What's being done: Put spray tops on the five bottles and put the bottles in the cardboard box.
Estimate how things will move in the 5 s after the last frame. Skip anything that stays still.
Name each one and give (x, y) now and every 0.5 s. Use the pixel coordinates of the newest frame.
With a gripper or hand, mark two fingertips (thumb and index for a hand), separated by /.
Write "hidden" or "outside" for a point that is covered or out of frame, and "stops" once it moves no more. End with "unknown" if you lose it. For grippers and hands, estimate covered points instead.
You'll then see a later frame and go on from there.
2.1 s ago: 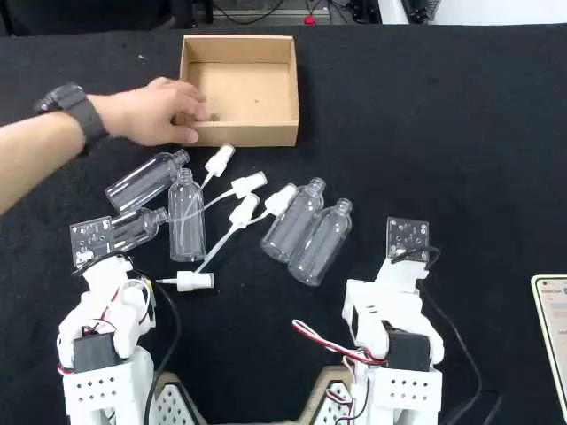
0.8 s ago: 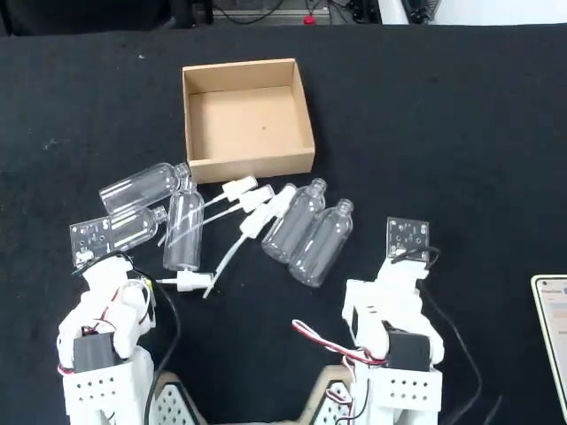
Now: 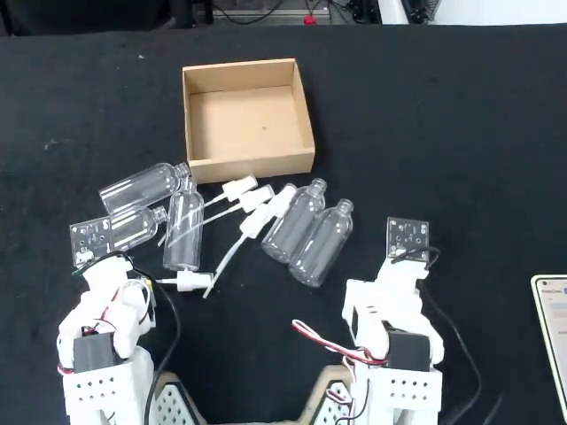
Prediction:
left gripper: (124, 276)/(135, 276) (124, 276)/(135, 276) (124, 276)/(135, 276) (124, 276)/(135, 276) (124, 276)/(135, 276) (118, 270)/(128, 270) (103, 256)/(112, 254) (87, 241)/(96, 239) (81, 235)/(90, 232) (88, 241)/(97, 239) (96, 248)/(105, 246)
right gripper: (383, 276)/(393, 277) (383, 276)/(393, 277) (383, 276)/(393, 277) (383, 276)/(393, 277) (383, 276)/(393, 277) (382, 265)/(394, 265) (381, 235)/(396, 234) (380, 206)/(398, 203) (358, 191)/(379, 188) (305, 197)/(330, 196) (252, 204)/(282, 204)

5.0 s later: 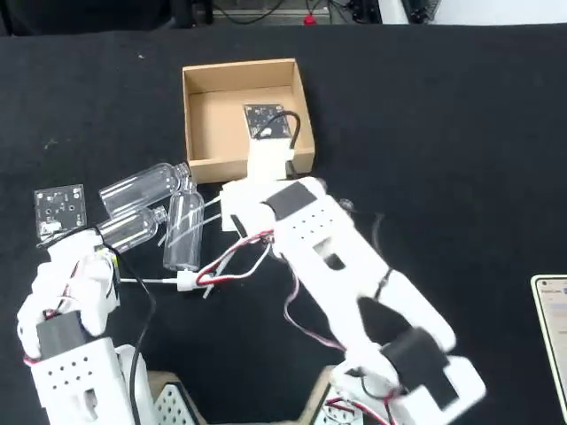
clear plastic bottle: (321, 245) hidden hidden (338, 250) (346, 254) stops
white spray top: (244, 238) (252, 245) (257, 249) (257, 251) (256, 259) (252, 270) (261, 268) (324, 232) (386, 195) (399, 229) (398, 232)
white spray top: hidden hidden (275, 222) (279, 222) (286, 222) stops
left gripper: (96, 248)/(105, 246) (97, 250)/(106, 248) (97, 251)/(106, 250) (97, 251)/(106, 250) (97, 251)/(106, 250) (97, 251)/(106, 250) (97, 251)/(106, 250) (98, 243)/(119, 242) (99, 234)/(131, 235) (133, 196)/(178, 200) (153, 198)/(200, 198)
right gripper: (252, 204)/(282, 204) (254, 215)/(284, 215) (251, 222)/(282, 221) (247, 227)/(279, 224) (245, 237)/(276, 231) (236, 250)/(264, 239) (248, 252)/(262, 247) (315, 214)/(330, 212) (383, 175)/(399, 177) (396, 210)/(412, 213) (394, 212)/(410, 216)

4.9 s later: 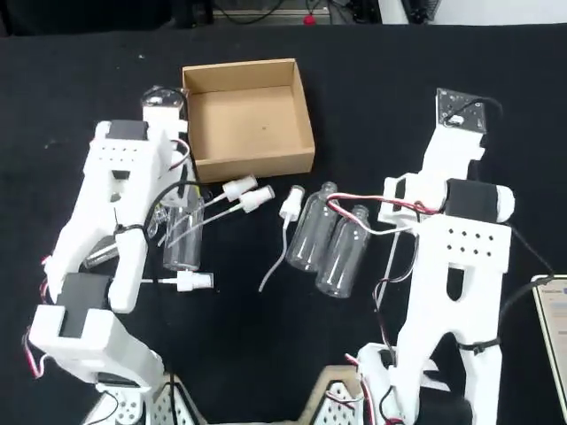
clear plastic bottle: (184, 226) (182, 236) (182, 236) (181, 236) (179, 234) (177, 222) (192, 216) (208, 210) (220, 210) (231, 212) (242, 213)
white spray top: (398, 232) (398, 232) (398, 232) (398, 232) (398, 232) (393, 219) (368, 155) (343, 91) (317, 78) (290, 78) (263, 78)
white spray top: (175, 281) (176, 309) stops
left gripper: (152, 195)/(198, 195) (154, 211)/(207, 209) (156, 229)/(217, 222) (159, 236)/(217, 230) (163, 228)/(202, 231) (157, 214)/(199, 218) (172, 213)/(218, 218) (187, 213)/(236, 219) (200, 210)/(249, 219) (211, 208)/(261, 220) (222, 205)/(273, 220)
right gripper: (394, 212)/(410, 216) (394, 212)/(410, 216) (393, 212)/(409, 216) (393, 212)/(409, 216) (393, 212)/(409, 216) (387, 199)/(405, 203) (358, 134)/(382, 139) (328, 68)/(359, 75) (300, 56)/(333, 60) (273, 57)/(305, 59) (245, 58)/(278, 57)

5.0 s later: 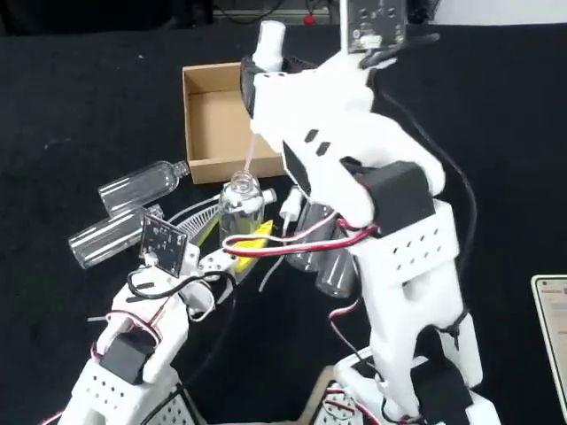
clear plastic bottle: (242, 213) (243, 216) (243, 216) (243, 216) (242, 217) (242, 219) (241, 220) (240, 221) (239, 221) (238, 221) (208, 191)
white spray top: (263, 78) (266, 69) (261, 80) (260, 90) (254, 123) (249, 156) (244, 177) (242, 183) (240, 188) (238, 189) (199, 167)
left gripper: (222, 205)/(273, 220) (224, 208)/(274, 224) (224, 208)/(274, 224) (224, 208)/(274, 224) (224, 208)/(273, 225) (224, 209)/(272, 226) (224, 209)/(271, 227) (223, 209)/(270, 228) (222, 209)/(269, 228) (221, 209)/(268, 228) (186, 181)/(244, 191)
right gripper: (245, 58)/(278, 57) (247, 50)/(282, 50) (243, 62)/(277, 59) (241, 76)/(274, 73) (236, 112)/(267, 106) (231, 148)/(260, 139) (227, 172)/(256, 160) (224, 178)/(254, 163) (221, 183)/(253, 165) (225, 181)/(257, 159) (286, 176)/(322, 153)

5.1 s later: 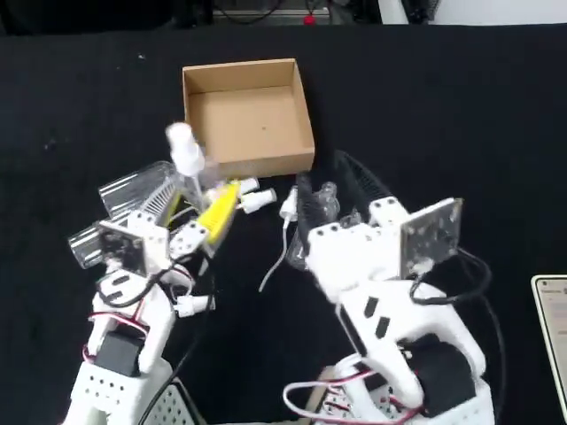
clear plastic bottle: (200, 184) (186, 155) (175, 118) (178, 98) (179, 70) (180, 60) (181, 63) (183, 66) (197, 78) stops
white spray top: (189, 161) (172, 132) (161, 93) (164, 72) (168, 42) (170, 32) (171, 35) (173, 38) (189, 50) (194, 53) (195, 51)
left gripper: (177, 174)/(237, 182) (165, 145)/(223, 146) (156, 111)/(209, 109) (159, 91)/(209, 88) (163, 63)/(207, 60) (165, 53)/(207, 50) (166, 55)/(208, 53) (167, 58)/(208, 55) (181, 70)/(221, 67) stops
right gripper: (301, 174)/(338, 151) (308, 190)/(342, 177) (305, 198)/(337, 187) stops
human hand: outside outside outside outside (129, 390)/(168, 367) (139, 390)/(175, 369) (154, 392)/(186, 373) (169, 393)/(198, 377) (199, 373)/(220, 363) (206, 375)/(218, 370) (205, 370)/(217, 366)

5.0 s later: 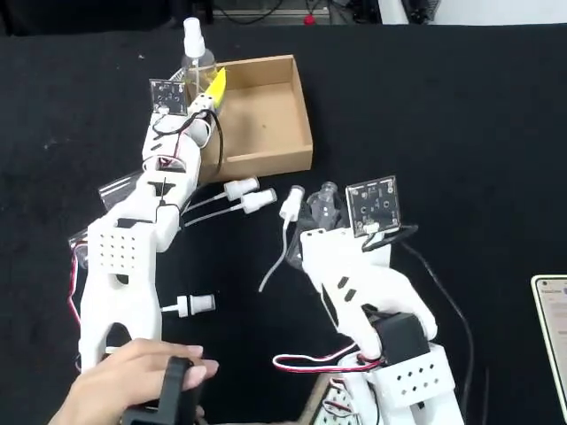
clear plastic bottle: (199, 80) (202, 78) (210, 74) (210, 75) (212, 77) (215, 81) (216, 86) stops
white spray top: (195, 51) (197, 50) (203, 44) (205, 44) (207, 46) (207, 51) (210, 59) (213, 59) stops
left gripper: (183, 68)/(224, 67) (186, 66)/(227, 66) (193, 66)/(236, 64) (193, 66)/(236, 65) (195, 67)/(238, 68) (193, 68)/(244, 71) (193, 68)/(244, 71) (192, 69)/(245, 73) (191, 70)/(246, 76) (184, 72)/(244, 81) (175, 76)/(240, 86)
human hand: (205, 370)/(217, 366) (214, 367)/(228, 357) (217, 357)/(235, 362) (216, 347)/(230, 354) (217, 352)/(228, 362) (210, 356)/(221, 367) (206, 354)/(218, 362) (194, 355)/(210, 358) (189, 364)/(207, 364) (172, 388)/(194, 386) (144, 419)/(173, 413)

